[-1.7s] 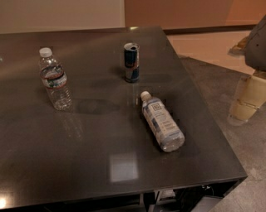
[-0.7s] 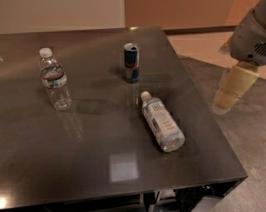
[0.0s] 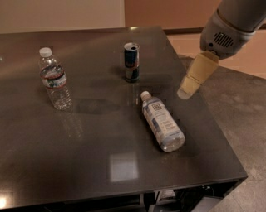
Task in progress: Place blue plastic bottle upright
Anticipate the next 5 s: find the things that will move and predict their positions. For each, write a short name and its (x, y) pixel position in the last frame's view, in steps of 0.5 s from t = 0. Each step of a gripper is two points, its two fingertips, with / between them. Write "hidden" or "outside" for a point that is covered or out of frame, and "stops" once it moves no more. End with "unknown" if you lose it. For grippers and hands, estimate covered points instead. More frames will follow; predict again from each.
robot gripper with tan fingers: (183, 96)/(205, 51) (160, 91)/(196, 55) (144, 91)/(193, 63) (135, 93)/(193, 71) (130, 94)/(191, 75) (129, 96)/(191, 80) (126, 104)/(189, 90) (126, 112)/(185, 99) (133, 116)/(179, 106) (140, 120)/(174, 113) (141, 119)/(168, 113)

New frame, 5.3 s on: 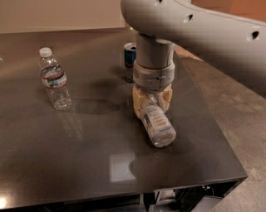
plastic bottle with blue and white label: (155, 117) (148, 107) (140, 97) (137, 87) (135, 82) (133, 80) (133, 79) (133, 78) (134, 80) (134, 84) (134, 89)
robot gripper with tan fingers: (140, 117)/(164, 111) (133, 108)/(155, 100) (126, 98)/(145, 89) (125, 90)/(140, 80) (126, 87)/(137, 76) (126, 86)/(136, 75) (127, 85)/(136, 74) (128, 85)/(135, 72) (131, 88)/(138, 73) (131, 94)/(137, 78) (131, 99)/(137, 83)

